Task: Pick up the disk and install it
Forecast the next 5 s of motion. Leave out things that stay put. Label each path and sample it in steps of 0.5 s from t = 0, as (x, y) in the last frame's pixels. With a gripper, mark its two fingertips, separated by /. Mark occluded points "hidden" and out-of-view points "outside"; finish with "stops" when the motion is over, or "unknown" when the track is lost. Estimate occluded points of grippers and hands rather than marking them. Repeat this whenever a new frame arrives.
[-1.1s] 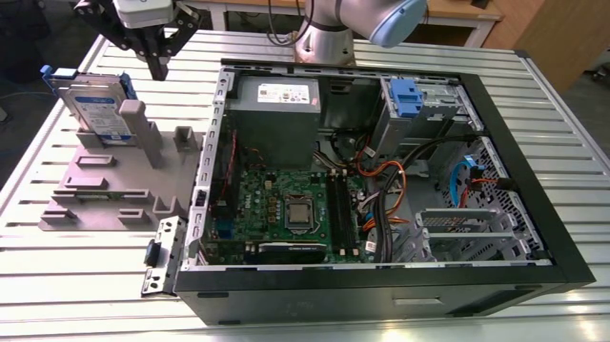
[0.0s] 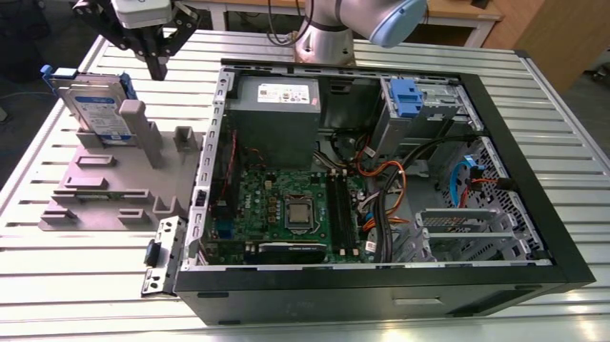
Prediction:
gripper: (161, 76)/(161, 76) (158, 75)/(157, 75) (156, 75)/(156, 75) (156, 75)/(156, 75) (156, 75)/(155, 75) (153, 75)/(152, 75) (153, 75)/(152, 75) (151, 75)/(150, 75) (148, 75)/(147, 75) stops

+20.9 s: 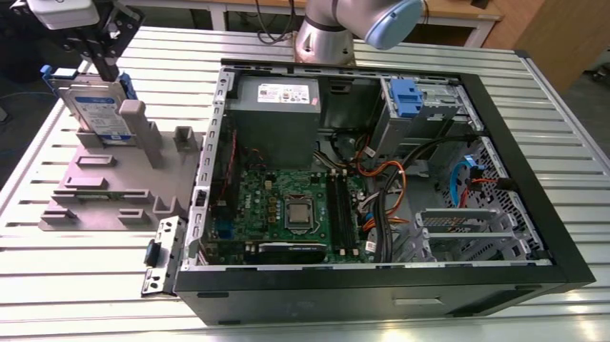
gripper: (112, 76)/(112, 76) (109, 72)/(109, 72) (102, 68)/(102, 68) (87, 65)/(87, 65) (73, 64)/(72, 64) (64, 63)/(63, 62) (57, 61)/(57, 61) stops

